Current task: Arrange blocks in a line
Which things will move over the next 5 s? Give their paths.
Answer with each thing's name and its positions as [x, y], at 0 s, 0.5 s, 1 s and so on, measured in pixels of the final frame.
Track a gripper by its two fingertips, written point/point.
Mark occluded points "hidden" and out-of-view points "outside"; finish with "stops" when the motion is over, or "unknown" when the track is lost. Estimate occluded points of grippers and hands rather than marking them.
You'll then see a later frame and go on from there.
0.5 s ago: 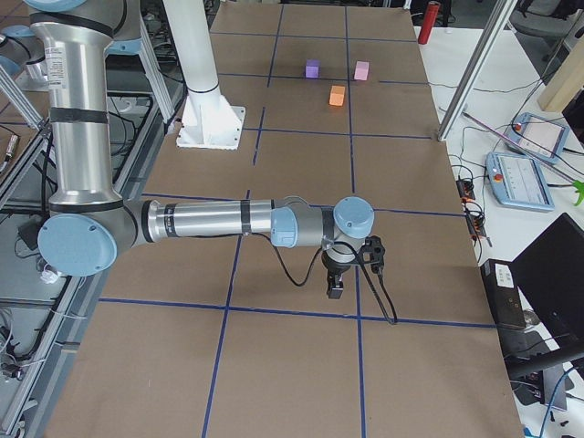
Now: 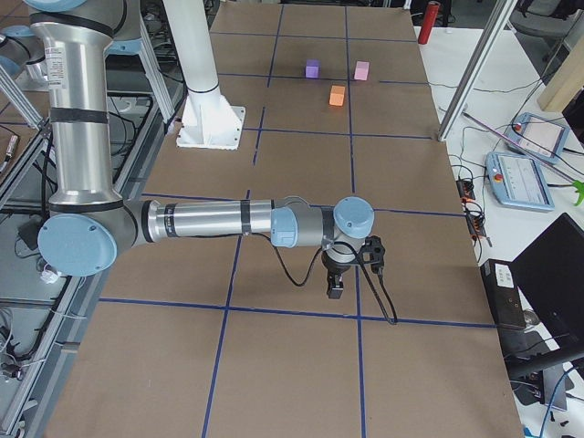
orange block: [337, 96] [337, 96] [337, 96] [337, 96] [337, 96] [337, 96] [339, 94] [339, 86] [338, 78] [338, 70] [338, 70]
right gripper: outside outside outside [339, 80]/[340, 72] [338, 89]/[338, 82] [336, 99]/[337, 91] [338, 98]/[339, 90] [338, 91]/[339, 83] [337, 83]/[338, 75] [337, 73]/[338, 66] [345, 56]/[345, 49]

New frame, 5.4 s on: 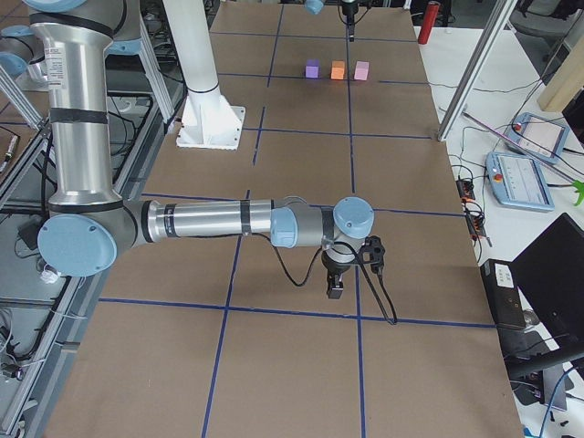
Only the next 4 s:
right gripper: [351, 42]/[351, 36] [339, 22]/[339, 16] [332, 9]/[332, 5] outside outside outside outside outside outside

